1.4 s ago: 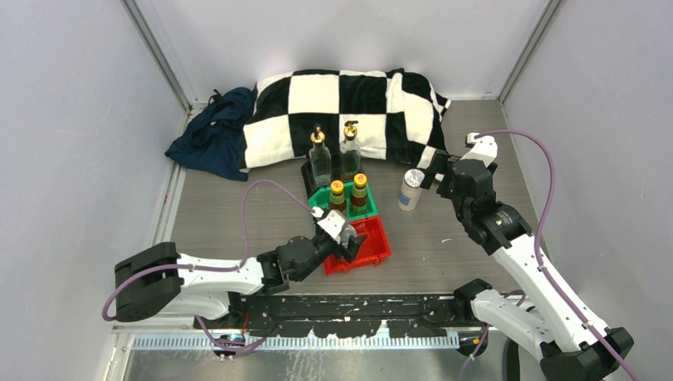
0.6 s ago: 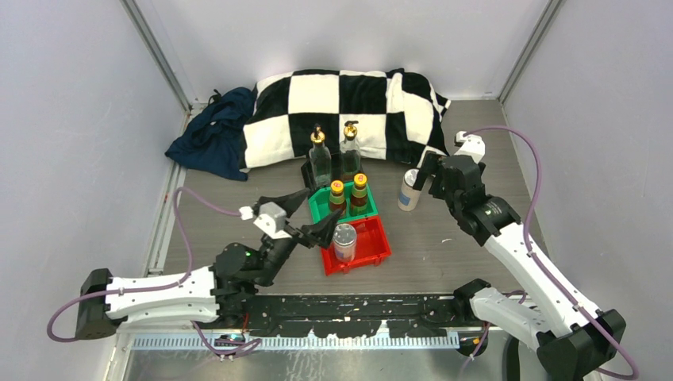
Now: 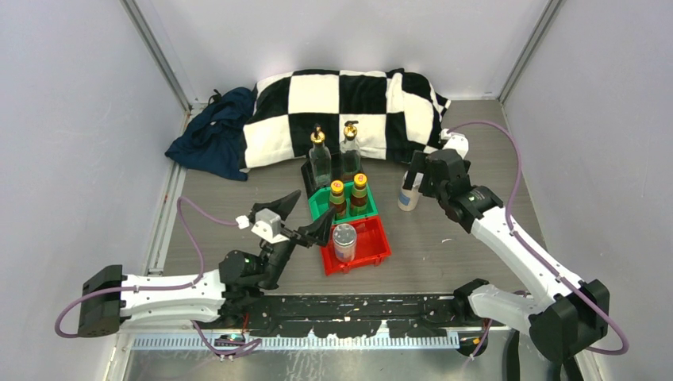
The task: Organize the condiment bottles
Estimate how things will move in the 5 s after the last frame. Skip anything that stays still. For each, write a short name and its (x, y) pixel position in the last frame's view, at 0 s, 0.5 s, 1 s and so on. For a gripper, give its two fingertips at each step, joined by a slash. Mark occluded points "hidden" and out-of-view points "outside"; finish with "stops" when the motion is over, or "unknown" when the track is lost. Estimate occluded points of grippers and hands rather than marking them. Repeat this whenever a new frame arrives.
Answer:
robot's left gripper: (300, 189)/(332, 205) (292, 189)/(323, 204) (294, 189)/(325, 206) (287, 188)/(318, 204) (280, 186)/(311, 201) (272, 187)/(304, 202) (270, 188)/(302, 202) stops
robot's right gripper: (410, 177)/(441, 183) (405, 175)/(437, 180) (409, 178)/(441, 182) (399, 157)/(432, 160) (400, 153)/(435, 156) (400, 171)/(434, 175) (400, 179)/(431, 184) (400, 178)/(428, 183) (401, 178)/(428, 182) stops

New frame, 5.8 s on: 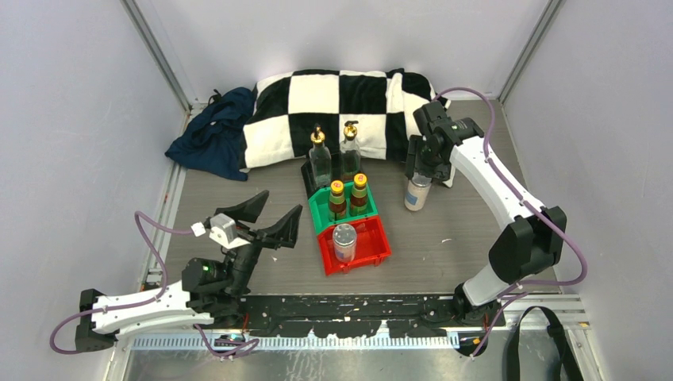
white shaker jar with blue label: (417, 190) (424, 192) (425, 200) (420, 209) (410, 218) (396, 219) (383, 219) (367, 218) (365, 218) (367, 221) (369, 224)
robot's right gripper: (412, 178)/(433, 181) (418, 178)/(440, 181) (422, 186)/(445, 188) (421, 198)/(445, 198) (409, 207)/(433, 204) (392, 213)/(416, 208) (376, 210)/(400, 205) (359, 211)/(382, 207) (358, 209)/(382, 207) (360, 214)/(384, 211) (360, 216)/(383, 213)

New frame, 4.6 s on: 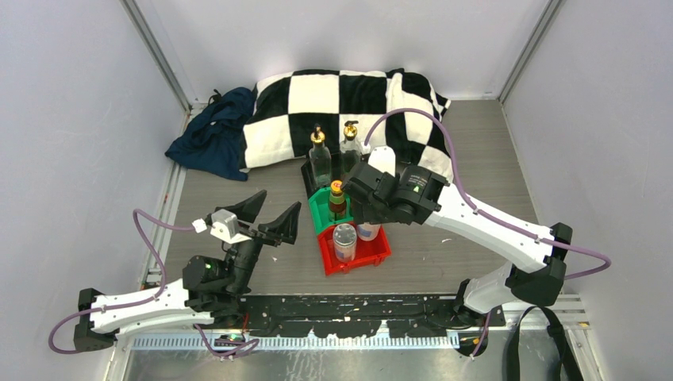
white shaker jar with blue label: (368, 222) (369, 225) (370, 228) (370, 230) (370, 231) stops
robot's right gripper: (360, 214)/(384, 211) (361, 217)/(384, 214) (361, 220)/(384, 217) (361, 222)/(384, 219) (362, 221)/(384, 219) (362, 222)/(384, 220) (362, 224)/(384, 221) (362, 226)/(384, 223) stops

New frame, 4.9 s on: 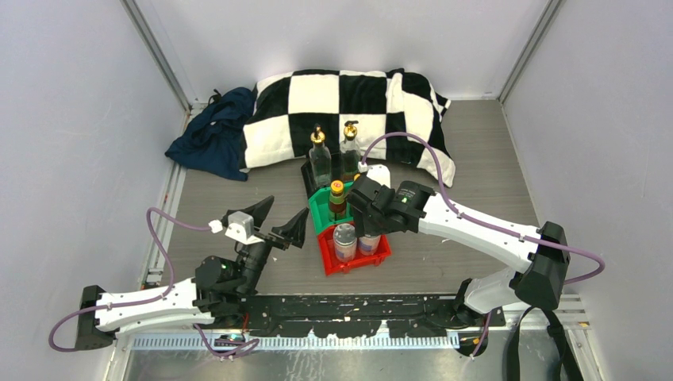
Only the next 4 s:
robot's left gripper: (275, 196)/(307, 207) (276, 196)/(309, 207) (277, 196)/(309, 207) (277, 196)/(309, 207) (278, 196)/(311, 207) (277, 195)/(310, 207) (261, 162)/(300, 173) (260, 141)/(293, 146) (239, 148)/(270, 144)
robot's right gripper: (361, 229)/(383, 226) (362, 229)/(383, 226) (361, 229)/(383, 226) (359, 229)/(386, 224) (357, 226)/(385, 221) (364, 213)/(392, 207) (389, 181)/(426, 172) (421, 161)/(461, 160) (431, 151)/(468, 155)

